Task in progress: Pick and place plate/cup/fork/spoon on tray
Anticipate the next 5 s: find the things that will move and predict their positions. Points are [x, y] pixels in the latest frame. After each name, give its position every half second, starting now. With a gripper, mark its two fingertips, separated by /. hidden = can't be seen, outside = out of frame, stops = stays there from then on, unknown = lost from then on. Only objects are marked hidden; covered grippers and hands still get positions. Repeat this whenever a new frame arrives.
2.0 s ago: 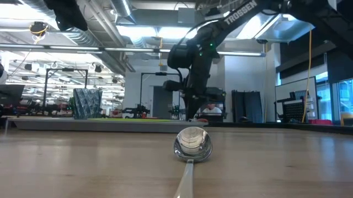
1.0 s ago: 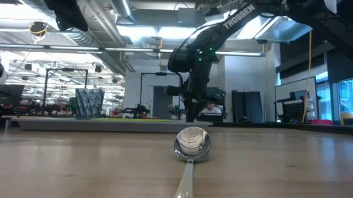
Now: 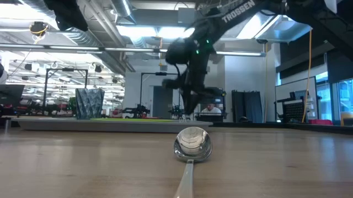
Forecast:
gray tray: [112, 125] [112, 125] [112, 125] [112, 125] [118, 126] [125, 127] [139, 129] [141, 129] stops
blue patterned cup: [90, 105] [90, 105] [90, 105] [90, 105] [94, 105] [99, 105] [107, 104] stops
green plate: [136, 120] [136, 120] [136, 120] [136, 120] [140, 121] [144, 121] [157, 122] stops
metal fork: [186, 120] [186, 120] [186, 120] hidden hidden hidden [214, 123] stops
robot's left gripper: [87, 30]/[87, 27] [60, 70]/[60, 68] [56, 105]/[56, 105] [50, 118]/[50, 118] [48, 120]/[48, 120] [47, 119]/[47, 119] [46, 119]/[46, 119] [49, 118]/[49, 118] [52, 117]/[52, 117] [56, 116]/[56, 116] [56, 116]/[56, 116]
robot's right gripper: [186, 115]/[188, 116] [178, 97]/[179, 97] [182, 112]/[182, 112] [183, 127]/[183, 127] [191, 137]/[191, 137] [210, 141]/[210, 141] [232, 143]/[232, 143] [211, 108]/[211, 108] [168, 103]/[168, 103] [160, 117]/[160, 117] [158, 122]/[158, 122]

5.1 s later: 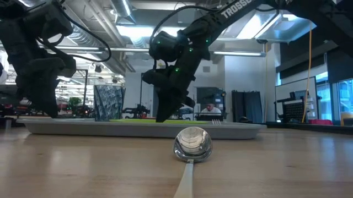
robot's left gripper: [56, 116]/[56, 116] [56, 116]/[56, 116] [57, 115]/[57, 115] [58, 115]/[58, 115] [62, 112]/[62, 112] [64, 95]/[64, 95] [44, 90]/[44, 90] stops
robot's right gripper: [158, 122]/[158, 122] [159, 125]/[159, 125] [153, 127]/[153, 127] [155, 91]/[155, 91] [195, 64]/[195, 64] [210, 42]/[210, 42] [206, 18]/[208, 22] [188, 70]/[190, 74] [204, 122]/[204, 125] [200, 123]/[200, 126] [199, 128]/[200, 130]

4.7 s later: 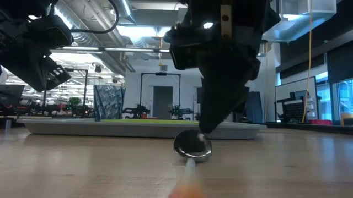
spoon with white and red handle: [191, 163] [188, 162] [218, 164] [236, 166] [215, 166] [215, 166] [215, 166] [215, 166] [215, 166] [215, 166] [212, 167]
robot's right gripper: [203, 128]/[203, 130] [197, 126]/[198, 129] [190, 134]/[191, 137] [176, 133]/[177, 136] [167, 91]/[170, 96] [193, 60]/[200, 66] [196, 75]/[200, 78] [207, 74]/[222, 88] [215, 125]/[230, 136] [206, 152]/[220, 159] [206, 152]/[219, 159]

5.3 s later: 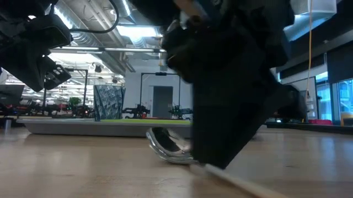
spoon with white and red handle: [208, 167] [196, 168] [205, 168] [209, 167] [231, 166] [252, 165] [256, 164] stops
robot's right gripper: [203, 169]/[216, 175] [195, 194]/[207, 197] [203, 195]/[207, 196] [202, 190]/[202, 191] [217, 153]/[217, 153] [213, 137]/[213, 137] [205, 105]/[209, 107] [194, 127]/[203, 131] [197, 138]/[205, 141] [200, 141]/[208, 143] [205, 155]/[213, 157]

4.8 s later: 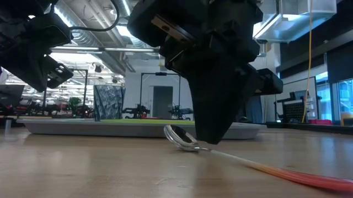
spoon with white and red handle: [256, 164] [257, 164] [256, 152] [250, 125] [245, 97] [221, 105] [208, 108] [215, 117] [214, 120] hidden hidden
robot's right gripper: [204, 141]/[212, 143] [214, 167]/[219, 167] [224, 141]/[224, 141] [216, 113]/[216, 113] [223, 97]/[223, 97] [208, 102]/[208, 102] [196, 105]/[196, 105] [203, 112]/[203, 112] [207, 117]/[207, 117] [206, 127]/[207, 127] [205, 125]/[208, 125]

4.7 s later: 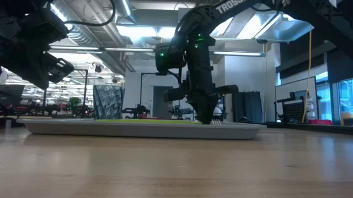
green plate: [149, 122] [149, 122] [149, 122] [149, 122] [150, 120] [152, 115] [151, 115] [148, 122] stops
robot's left gripper: [45, 87]/[45, 87] [46, 87]/[46, 87] [48, 87]/[48, 87] [55, 89]/[55, 89] [58, 88]/[58, 88] [60, 89]/[60, 89] [60, 89]/[60, 89] [60, 89]/[60, 89] [75, 54]/[75, 54] outside outside
robot's right gripper: [204, 127]/[207, 127] [202, 114]/[205, 113] [185, 110]/[185, 110] [184, 112]/[184, 112] [186, 120]/[186, 120] [196, 126]/[196, 126] [195, 124]/[195, 124] [193, 117]/[193, 117] [188, 83]/[188, 83] outside outside

